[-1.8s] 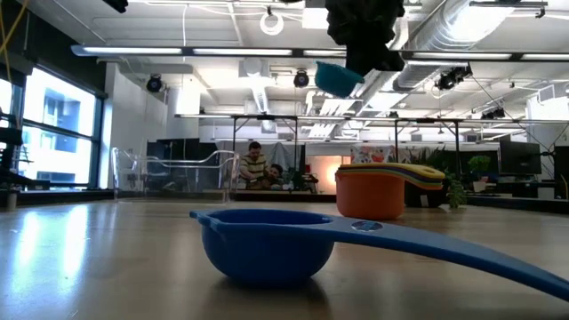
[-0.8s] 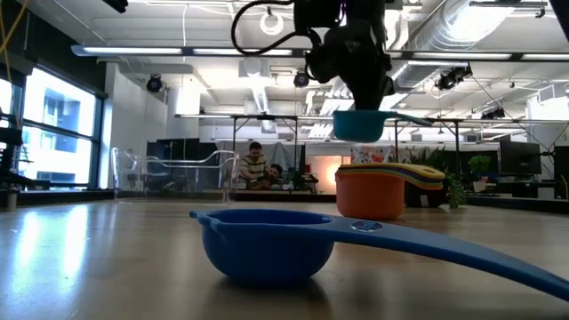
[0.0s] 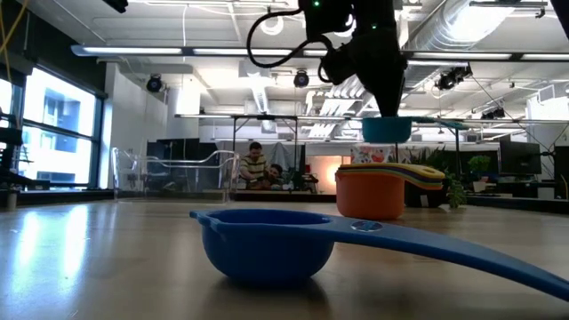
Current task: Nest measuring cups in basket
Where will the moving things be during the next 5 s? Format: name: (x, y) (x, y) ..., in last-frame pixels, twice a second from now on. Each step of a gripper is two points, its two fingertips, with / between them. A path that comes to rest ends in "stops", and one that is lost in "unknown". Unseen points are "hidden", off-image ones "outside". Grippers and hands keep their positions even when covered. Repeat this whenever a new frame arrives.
teal measuring cup: (396, 128) (407, 116) (380, 116) (373, 135) (378, 153) (381, 166) (382, 173) stops
robot's left gripper: (124, 12)/(126, 8) (124, 12)/(126, 8) (124, 12)/(126, 8) (124, 12)/(126, 8) (126, 13)/(128, 9) (126, 14)/(128, 9) (126, 14)/(128, 9) (126, 13)/(127, 9) (133, 3)/outside outside outside
robot's right gripper: (392, 125)/(392, 125) (407, 119)/(407, 119) (371, 114)/(371, 114) (373, 139)/(373, 139) (379, 157)/(379, 157) (375, 156)/(376, 157) (366, 138)/(371, 143) (401, 106)/(407, 112) (479, 81)/(487, 88) outside outside

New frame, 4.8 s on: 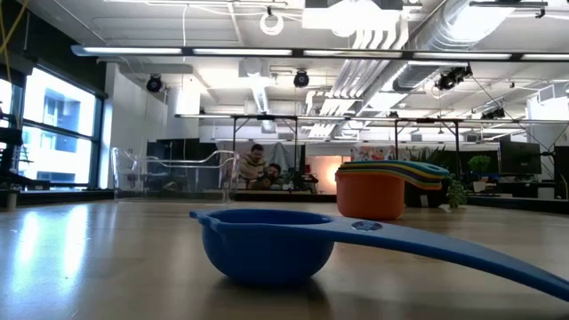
robot's left gripper: outside outside outside outside outside outside outside outside outside (204, 5)/outside (211, 26)/(215, 19)
robot's right gripper: outside outside outside outside outside outside outside outside (524, 148)/(524, 148) (401, 114)/(401, 114) (354, 101)/(354, 101)

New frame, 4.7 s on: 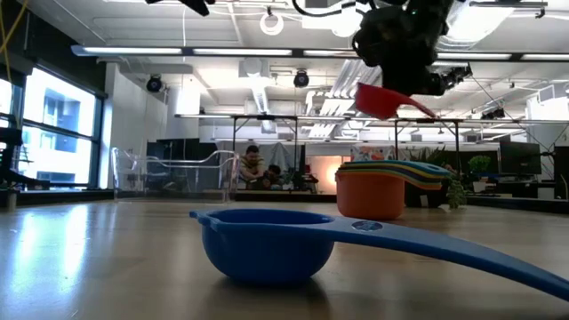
red measuring cup: (384, 101) (372, 94) (359, 87) (366, 108) (372, 129) (377, 147) (377, 156) (383, 163) (383, 168) stops
robot's left gripper: (208, 15)/(213, 6) (212, 33)/(216, 26) (213, 45)/(217, 40) stops
robot's right gripper: (385, 114)/(385, 114) (347, 88)/(347, 88) (360, 103)/(361, 103) (372, 135)/(372, 135) (377, 152)/(377, 152) (380, 157)/(380, 157) (378, 161)/(378, 161) (373, 160)/(378, 162) (404, 149)/(409, 150) (420, 147)/(426, 146) (464, 133)/(470, 129)

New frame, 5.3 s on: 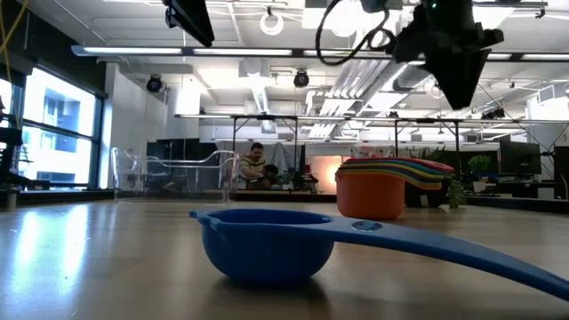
robot's left gripper: (210, 47)/(212, 42) (209, 47)/(211, 43) (209, 47)/(211, 43) (209, 47)/(211, 43) (209, 47)/(211, 43) (209, 47)/(211, 42) (206, 38)/(213, 31) (226, 11)/(235, 1) outside (286, 28)/(306, 10) (265, 75)/(288, 54)
robot's right gripper: (458, 109)/(464, 107) (466, 113)/(473, 113) (433, 141)/(442, 144) (428, 172)/(438, 176) (421, 173)/(431, 177) (432, 163)/(442, 167) (434, 117)/(442, 122) (441, 95)/(443, 100) (441, 99)/(441, 103) (444, 103)/(444, 107) (443, 103)/(444, 107)

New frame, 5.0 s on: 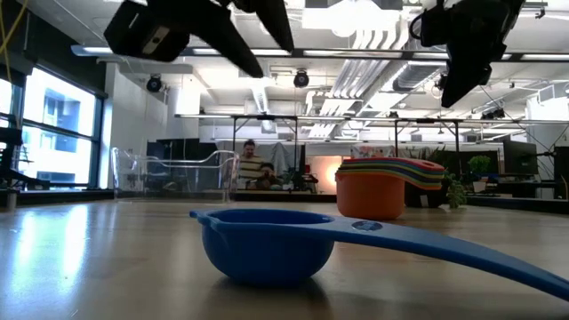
blue measuring cup: (320, 246) (320, 246) (320, 246) (311, 244) (303, 242) (304, 231) (341, 178) (358, 115) (349, 110) (352, 109) (371, 110)
robot's left gripper: (265, 75)/(288, 54) (256, 154)/(280, 137) (243, 182)/(263, 168) (231, 215)/(251, 205) (232, 239)/(250, 233) (243, 244)/(244, 244) (315, 191)/(315, 190) (330, 131)/(330, 131) (335, 115)/(335, 115) (343, 115)/(343, 115) (367, 114)/(367, 114)
robot's right gripper: (443, 103)/(444, 107) (443, 103)/(444, 107) (441, 104)/(442, 107) (442, 104)/(442, 107) (442, 104)/(442, 108) (441, 104)/(442, 108) (440, 104)/(441, 107) (420, 99)/(423, 101) (413, 69)/(418, 72) (413, 48)/(418, 51) (415, 57)/(421, 60)

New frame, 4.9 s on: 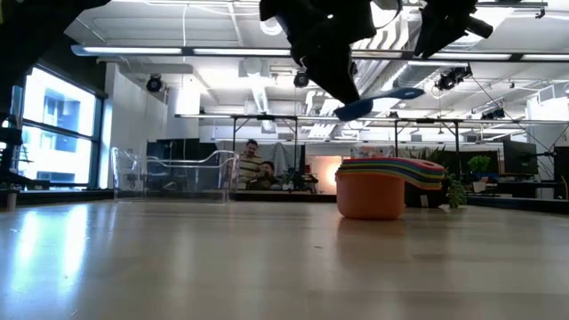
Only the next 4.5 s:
blue measuring cup: (369, 104) (378, 132) (380, 151) (378, 159) stops
robot's left gripper: (360, 110)/(360, 110) (370, 134)/(370, 134) (366, 156)/(366, 156) (365, 159)/(365, 158) (362, 151)/(362, 150) (329, 107)/(329, 104) (291, 39)/(294, 32) outside (178, 17)/(178, 10) (124, 54)/(123, 49)
robot's right gripper: (415, 56)/(421, 59) (415, 61)/(420, 64) (416, 62)/(422, 65) (416, 62)/(422, 65) (416, 62)/(422, 65) (415, 57)/(420, 61) (434, 57)/(438, 61) (444, 64)/(449, 68) (445, 99)/(453, 101) (434, 141)/(442, 142)

